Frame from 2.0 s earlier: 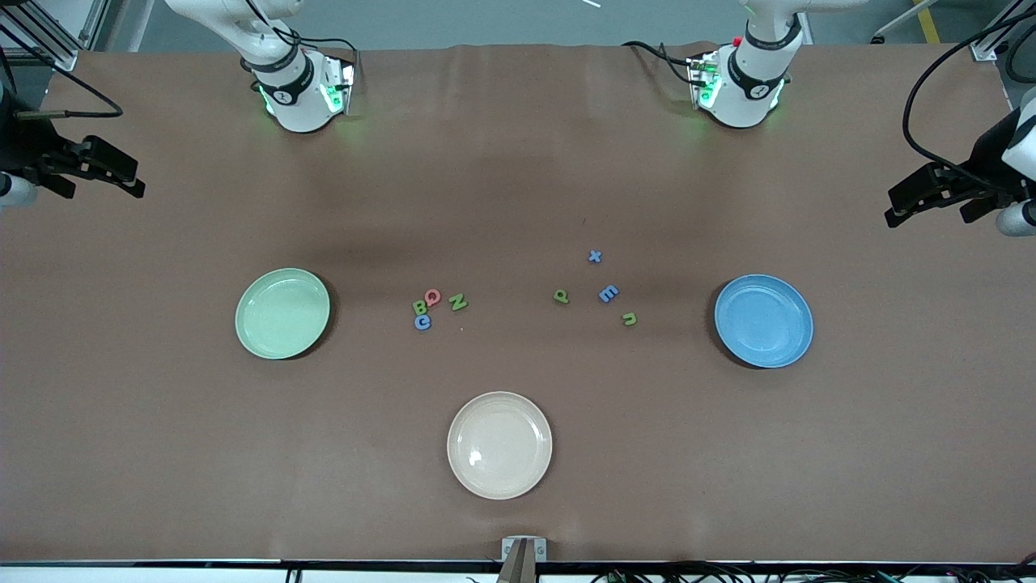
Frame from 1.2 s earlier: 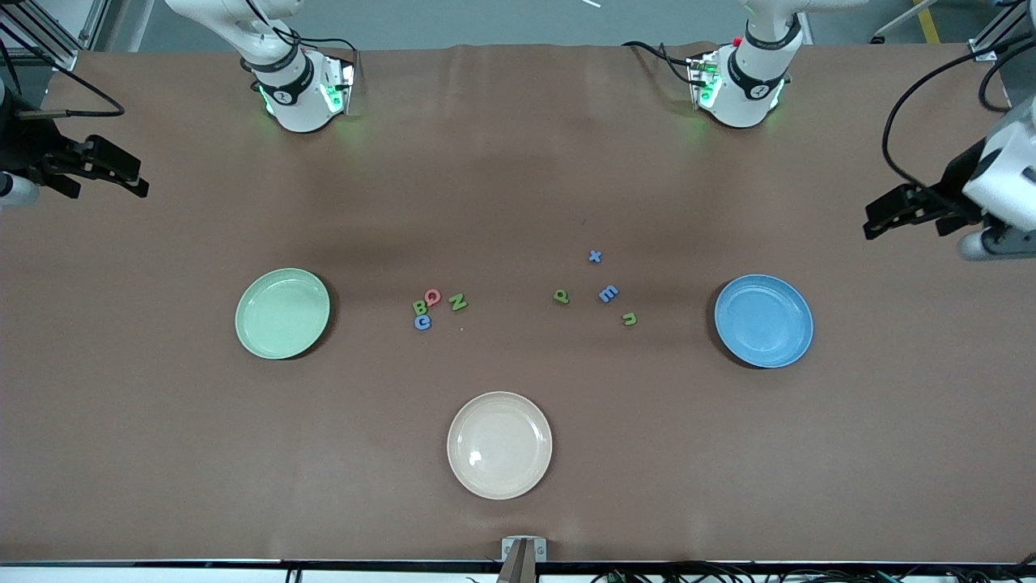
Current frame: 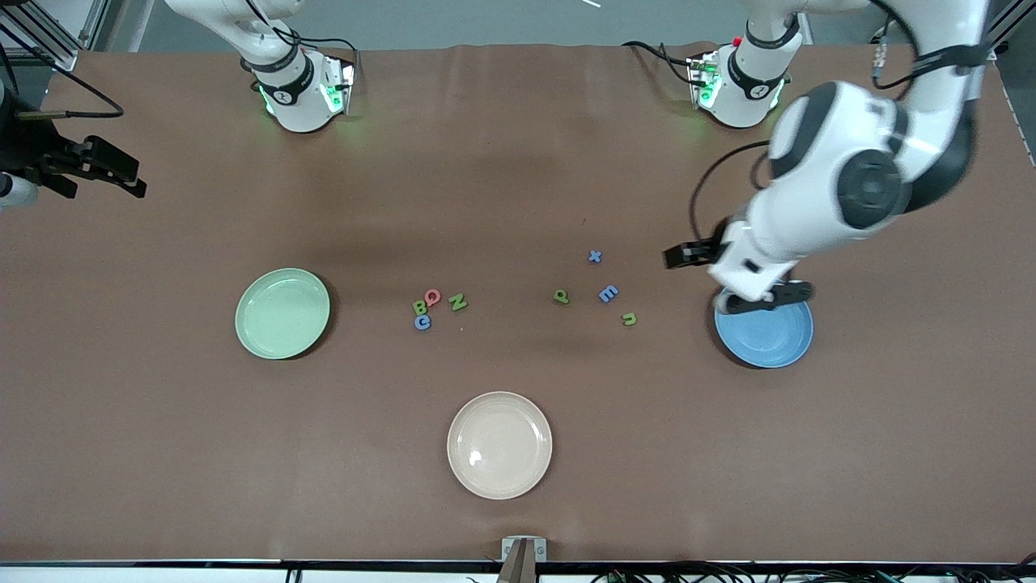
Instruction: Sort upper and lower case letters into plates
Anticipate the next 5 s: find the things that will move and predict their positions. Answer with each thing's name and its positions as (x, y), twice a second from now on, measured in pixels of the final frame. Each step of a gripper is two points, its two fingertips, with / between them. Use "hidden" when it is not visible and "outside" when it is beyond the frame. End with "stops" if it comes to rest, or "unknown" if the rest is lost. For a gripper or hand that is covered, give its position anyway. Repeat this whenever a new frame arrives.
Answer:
robot's left gripper: (672, 264)/(722, 255) (600, 264)/(643, 257) (585, 245)/(626, 242) (581, 259)/(621, 258) (572, 264)/(611, 262) (574, 264)/(611, 260) (579, 264)/(610, 260) (580, 264)/(608, 258) (579, 262)/(604, 256) stops
robot's right gripper: (78, 192)/(142, 192) (82, 198)/(145, 198) (156, 280)/(210, 280) (290, 315)/(338, 317) (389, 324)/(432, 328) (396, 331)/(436, 335) (396, 327)/(433, 331) (406, 323)/(435, 326) (408, 323)/(423, 325) (322, 320)/(338, 320) (278, 300)/(293, 299)

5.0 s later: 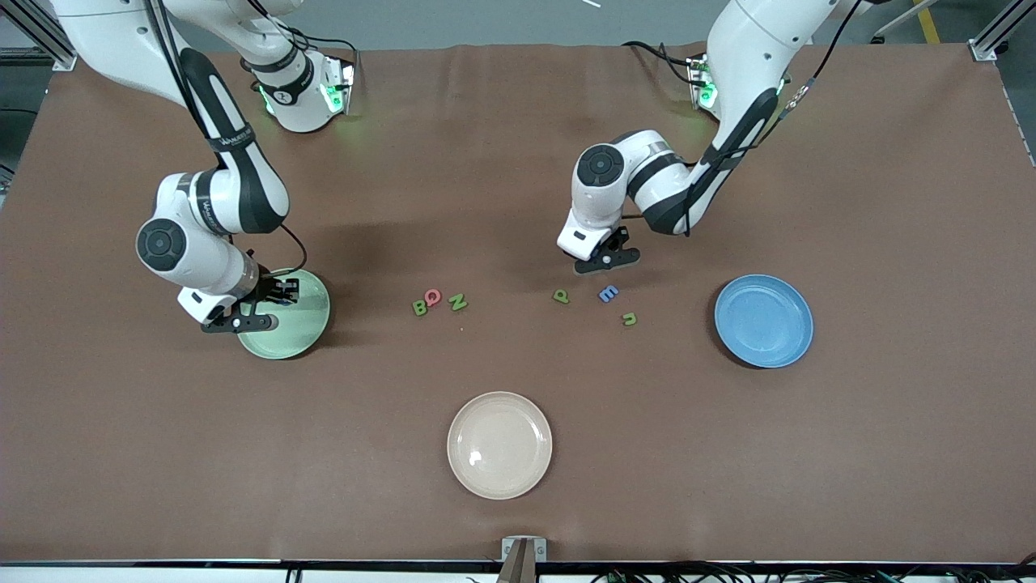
robot's left gripper: (586, 259)/(597, 256) (661, 265)/(675, 265) (755, 279)/(770, 281) (790, 298)/(804, 300) (775, 306)/(788, 309) (763, 307)/(775, 310) (765, 307)/(777, 310) (765, 308)/(777, 311) (749, 312)/(790, 319) (663, 318)/(708, 316) (627, 331)/(667, 325)
robot's right gripper: (278, 300)/(293, 299) (276, 296)/(301, 294) (296, 302)/(338, 303) (373, 296)/(413, 302) (385, 307)/(424, 314) (390, 310)/(429, 315) (391, 308)/(430, 314) (396, 302)/(433, 306) (399, 305)/(425, 306) (404, 307)/(416, 308) (352, 316)/(365, 316)

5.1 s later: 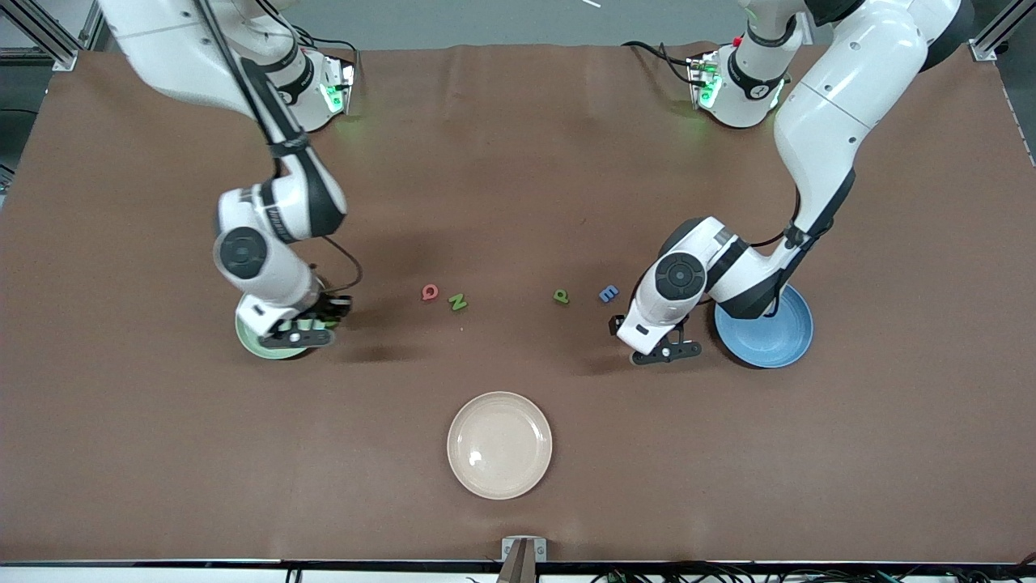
robot's left gripper: (623, 332)/(662, 326) (619, 337)/(655, 328) (618, 334)/(647, 325) (614, 328)/(641, 320) (613, 326)/(636, 319) (618, 323)/(630, 319) (630, 322)/(642, 319) (719, 311)/(733, 310) (740, 310)/(753, 311) stops
robot's right gripper: (323, 318)/(336, 317) (254, 314)/(267, 312) (253, 310)/(265, 308) (253, 311)/(288, 305) (331, 299)/(372, 301) (392, 286)/(431, 293) (408, 284)/(440, 291) (416, 288)/(441, 292) (416, 294)/(434, 297) (414, 295)/(429, 298) (323, 318)/(339, 318)

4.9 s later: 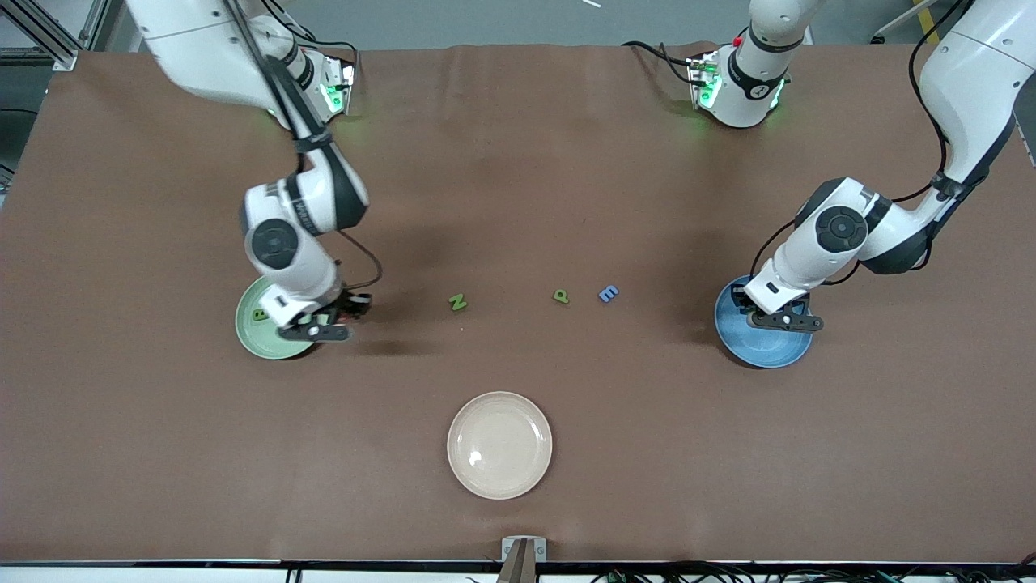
robot's left gripper: (744, 310)/(756, 311) (741, 311)/(756, 312) (717, 312)/(760, 312) (676, 308)/(719, 298) (635, 301)/(675, 284) (594, 303)/(631, 285) (598, 309)/(625, 295) (599, 306)/(625, 291) (596, 302)/(622, 286) (597, 302)/(620, 287) (599, 301)/(613, 292)
robot's right gripper: (340, 314)/(356, 314) (288, 322)/(304, 321) (287, 318)/(309, 317) (311, 315)/(353, 317) (394, 305)/(435, 314) (425, 305)/(466, 306) (436, 301)/(474, 299) (441, 303)/(470, 300) (443, 308)/(458, 307) (357, 329)/(373, 327) (275, 327)/(291, 322)

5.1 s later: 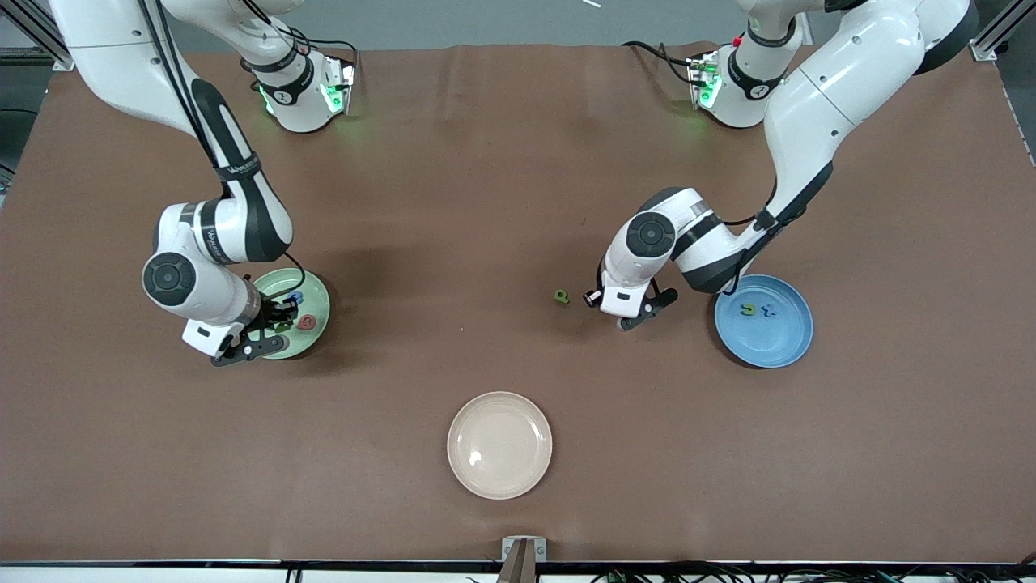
robot's left gripper: (599, 301)/(613, 292) (606, 305)/(620, 296) (675, 311)/(692, 303) (749, 319)/(767, 315) (777, 340)/(796, 338) (772, 343)/(790, 343) (763, 342)/(781, 342) (761, 343)/(785, 343) (705, 324)/(751, 317) (596, 282)/(642, 274) (555, 292)/(597, 285)
robot's right gripper: (272, 325)/(288, 321) (277, 314)/(292, 310) (266, 321)/(299, 312) (233, 317)/(278, 307) (170, 279)/(221, 278) (68, 281)/(128, 286) (78, 274)/(137, 279) (77, 252)/(137, 256) (77, 218)/(138, 220) (69, 203)/(131, 205) (61, 192)/(124, 194)

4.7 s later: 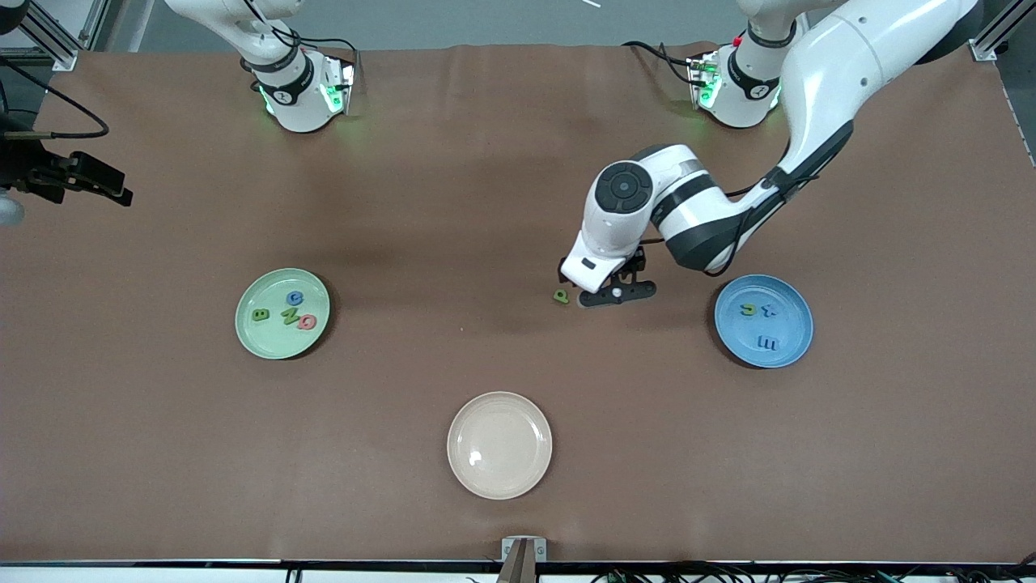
robot's left gripper: (575, 283)/(620, 276) (544, 292)/(585, 285) (540, 302)/(579, 295) (544, 303)/(574, 297) (550, 301)/(566, 298) (551, 300)/(564, 298) (564, 304)/(578, 301) (651, 302)/(666, 301) (713, 301)/(728, 302) (752, 316)/(767, 318) (752, 325)/(766, 327)

